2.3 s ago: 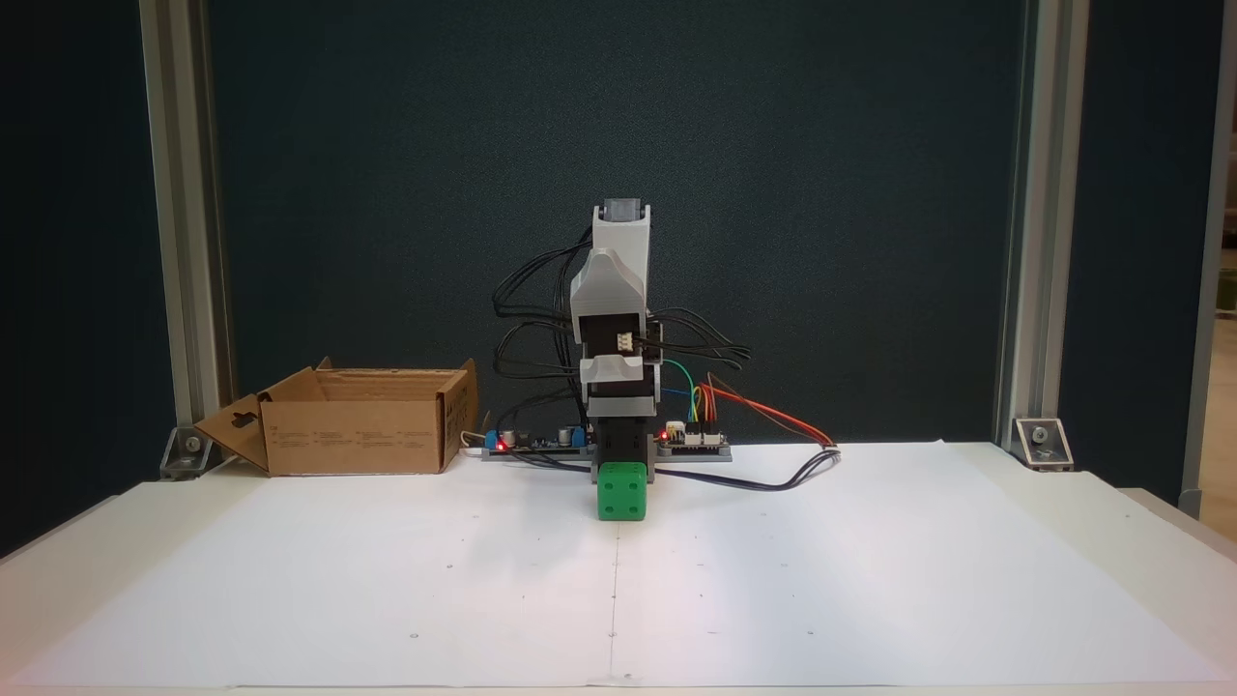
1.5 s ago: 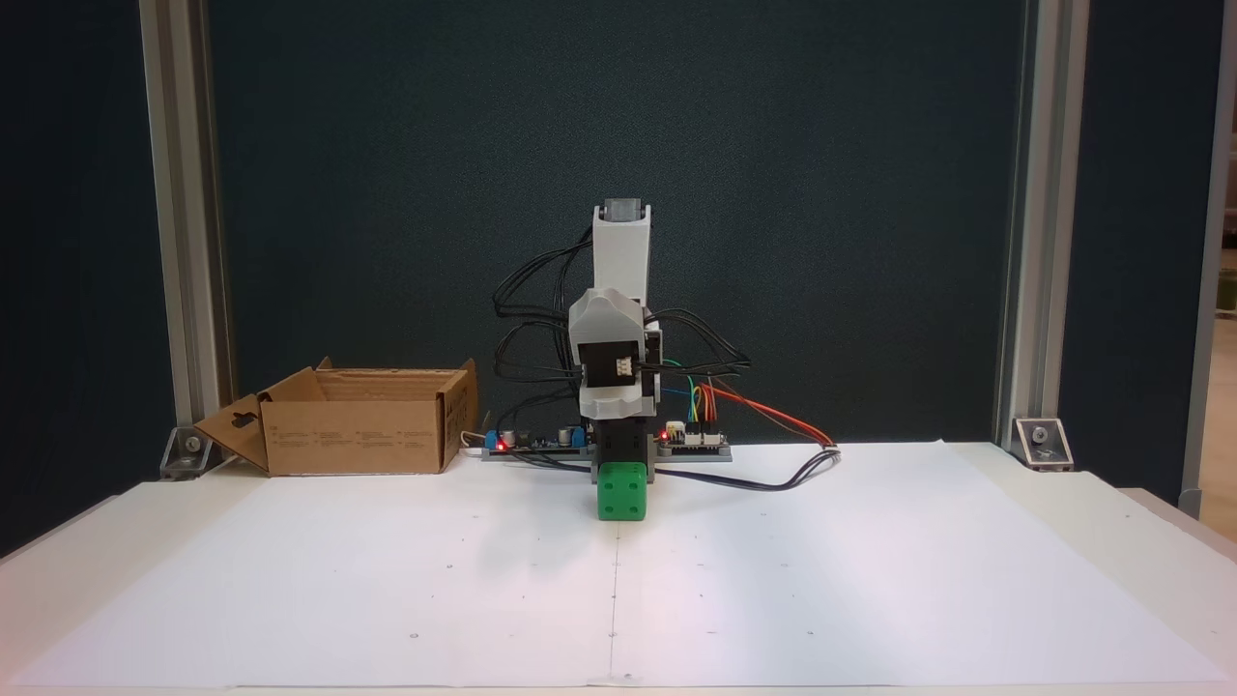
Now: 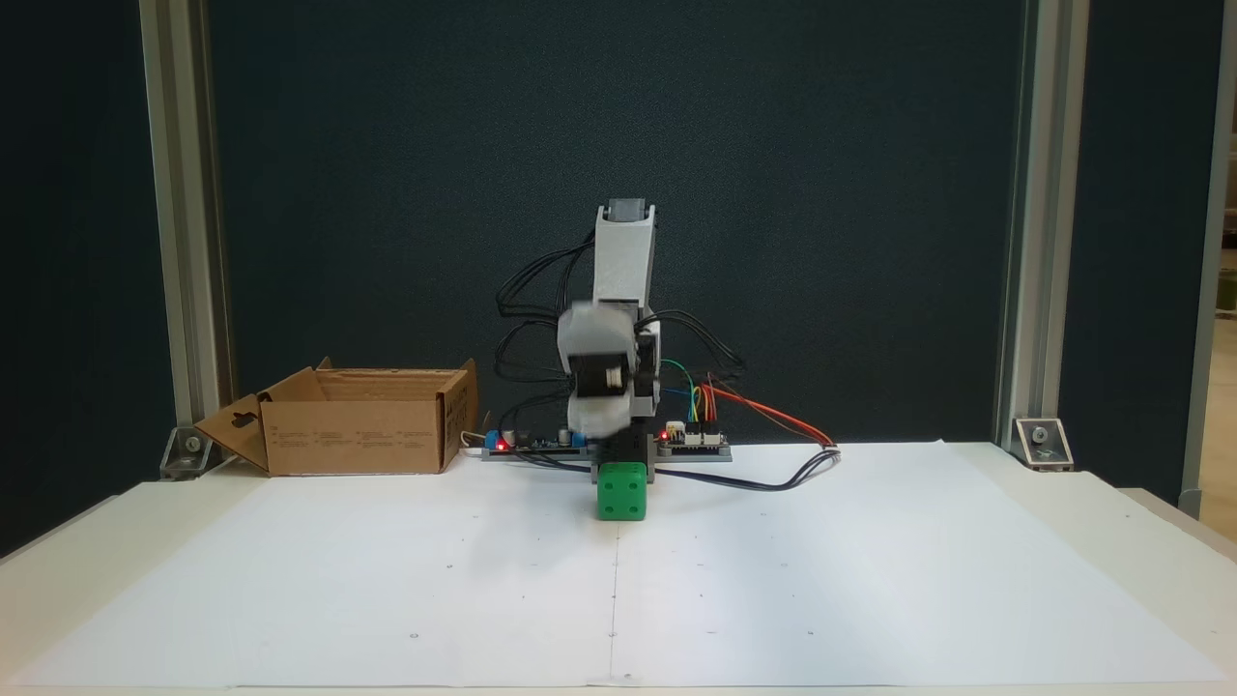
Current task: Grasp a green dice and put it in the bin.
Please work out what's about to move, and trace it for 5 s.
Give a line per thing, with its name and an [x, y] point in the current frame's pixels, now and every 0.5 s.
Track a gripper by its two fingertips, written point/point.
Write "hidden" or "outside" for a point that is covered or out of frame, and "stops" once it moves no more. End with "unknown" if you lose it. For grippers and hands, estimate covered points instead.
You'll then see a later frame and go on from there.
gripper: [596, 295]/[602, 377] [587, 385]/[599, 449] [613, 413]/[621, 436] [613, 346]/[621, 358] [620, 394]/[626, 390] [624, 448]/[628, 434] [627, 467]/[630, 451] [630, 486]/[634, 465] [629, 507]/[634, 484] [625, 524]/[632, 498] [623, 527]/[631, 502]

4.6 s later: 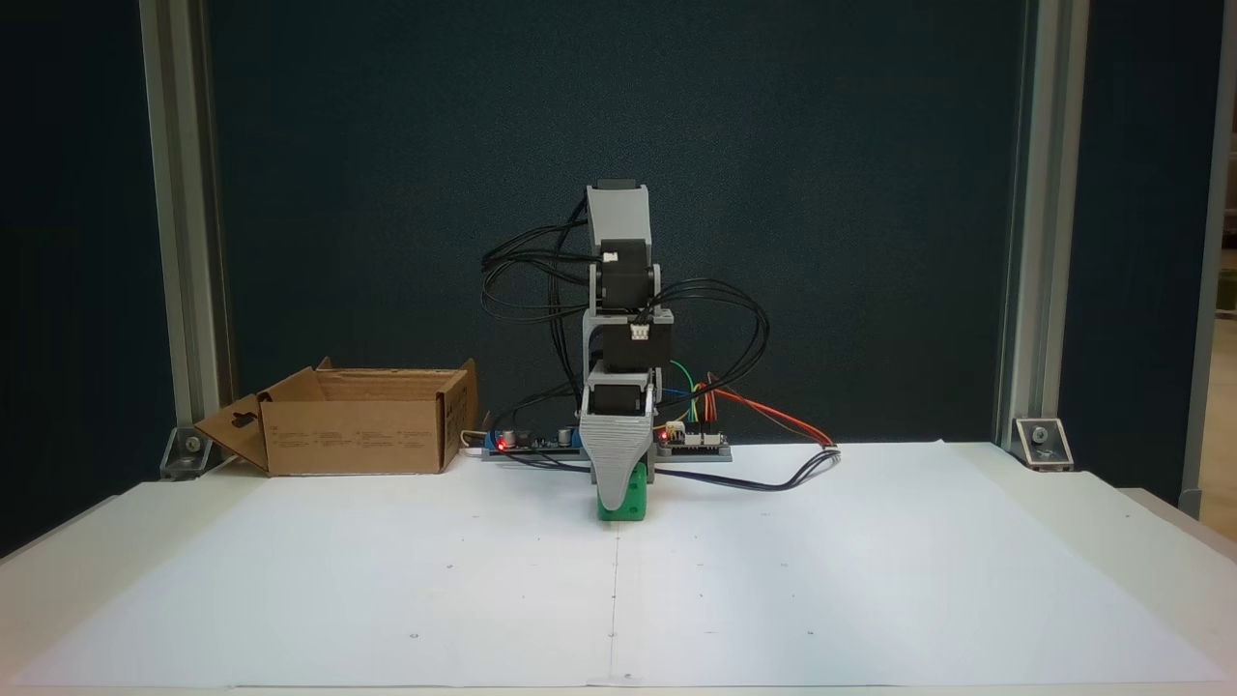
green dice: [620, 491] [620, 491] [622, 489] [607, 367] [456, 329] hidden hidden hidden hidden hidden hidden
gripper: [624, 524]/[632, 498] [623, 528]/[631, 502] [631, 524]/[634, 511] [607, 394]/[616, 392] [444, 316]/[472, 326] [329, 319]/[360, 331] [326, 367]/[376, 375] [250, 230]/[308, 279] [498, 241]/[531, 303] [615, 257]/[623, 335] [617, 211]/[625, 302]

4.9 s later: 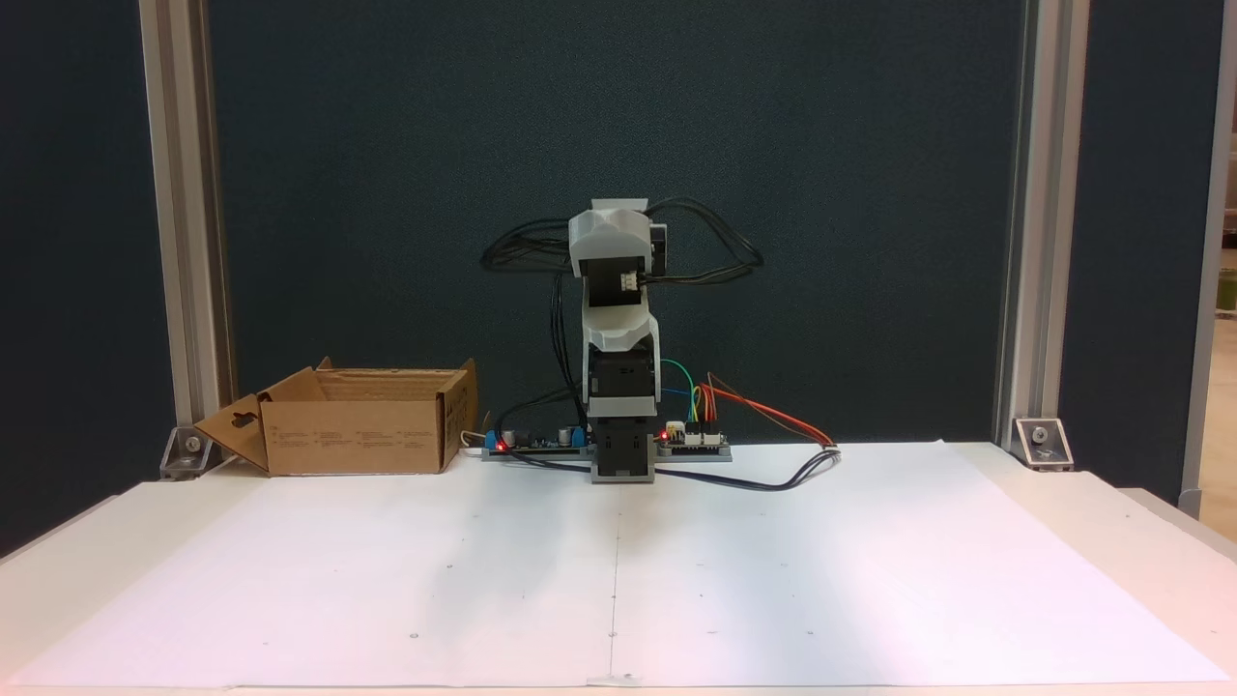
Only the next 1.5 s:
gripper: [617, 199]/[625, 290] [619, 283]/[626, 368] [623, 230]/[626, 308] [622, 244]/[624, 322]

